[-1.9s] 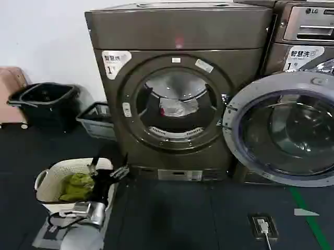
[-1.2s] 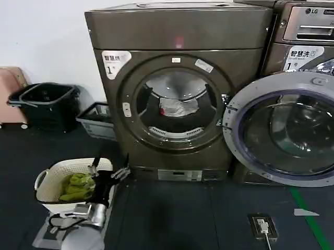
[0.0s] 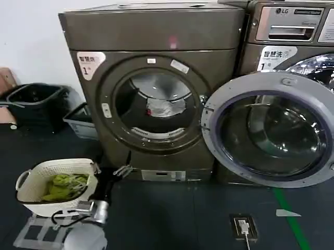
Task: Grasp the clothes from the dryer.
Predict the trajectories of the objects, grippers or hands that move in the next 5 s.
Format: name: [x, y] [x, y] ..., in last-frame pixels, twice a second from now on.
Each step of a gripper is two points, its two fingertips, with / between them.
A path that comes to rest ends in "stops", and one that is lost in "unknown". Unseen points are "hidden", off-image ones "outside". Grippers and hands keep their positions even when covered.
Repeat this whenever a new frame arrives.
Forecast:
grey cloth with red patch: [165, 107] [159, 108] [160, 108] [160, 112] [161, 115] [161, 119] [160, 123] [159, 128] [158, 133] [156, 140] [155, 153]
black two-finger gripper: [103, 149]/[130, 151] [104, 149]/[131, 151] [105, 148]/[131, 151] [107, 148]/[134, 151] [109, 148]/[136, 151] [111, 147]/[137, 151] stops

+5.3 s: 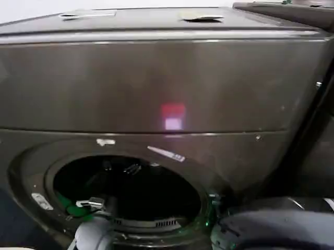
black two-finger gripper: [112, 147]/[138, 149] [113, 146]/[140, 148] [117, 143]/[142, 145] [120, 140]/[144, 142] [124, 139]/[146, 141] [128, 144]/[148, 146] [131, 148]/[149, 150] [135, 148]/[145, 149] [137, 145]/[142, 146] [134, 139]/[138, 139] [133, 136]/[137, 136]

